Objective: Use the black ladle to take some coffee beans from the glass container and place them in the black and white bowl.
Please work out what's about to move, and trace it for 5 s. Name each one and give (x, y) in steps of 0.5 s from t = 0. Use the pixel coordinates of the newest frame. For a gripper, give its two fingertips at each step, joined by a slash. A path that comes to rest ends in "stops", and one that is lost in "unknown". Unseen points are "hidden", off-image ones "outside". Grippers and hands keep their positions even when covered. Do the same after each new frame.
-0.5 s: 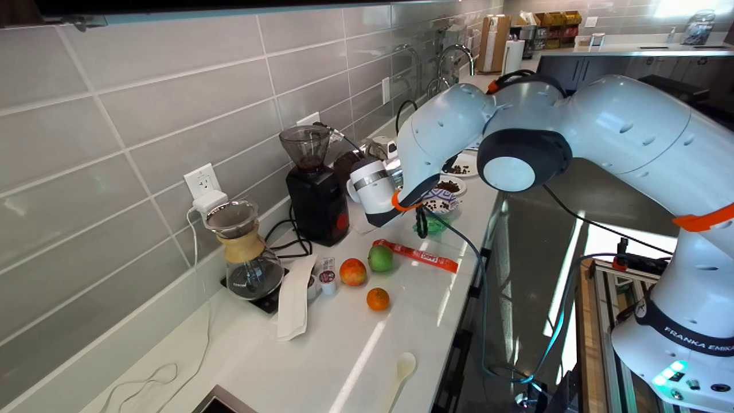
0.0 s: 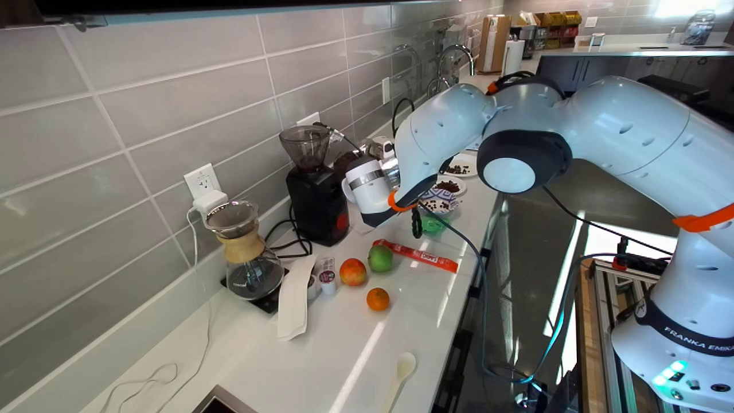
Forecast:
black ladle: hidden hidden hidden (449, 147) (436, 159) (417, 172) (409, 182) (406, 188) (396, 194) (385, 200) (373, 205)
gripper: (462, 136)/(463, 139) (456, 143)/(457, 146) (456, 143)/(456, 146) (456, 143)/(455, 146) (436, 155)/(435, 157) (411, 171)/(410, 173) (402, 182)/(401, 184) (395, 185)/(394, 187) (385, 191)/(384, 193) (376, 198)/(375, 200) (373, 206)/(371, 208)

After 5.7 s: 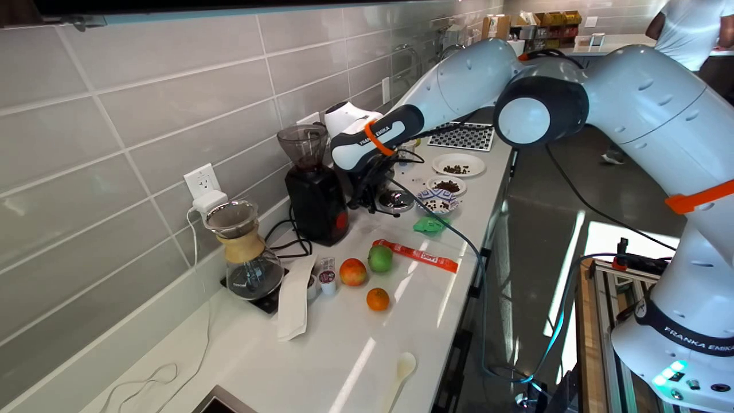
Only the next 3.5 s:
gripper: (375, 210)/(373, 211) (376, 208)/(370, 215) (374, 202)/(358, 216) (371, 198)/(353, 211) (383, 185)/(363, 197) (398, 173)/(377, 184) (411, 165)/(390, 177) (413, 164)/(393, 176)

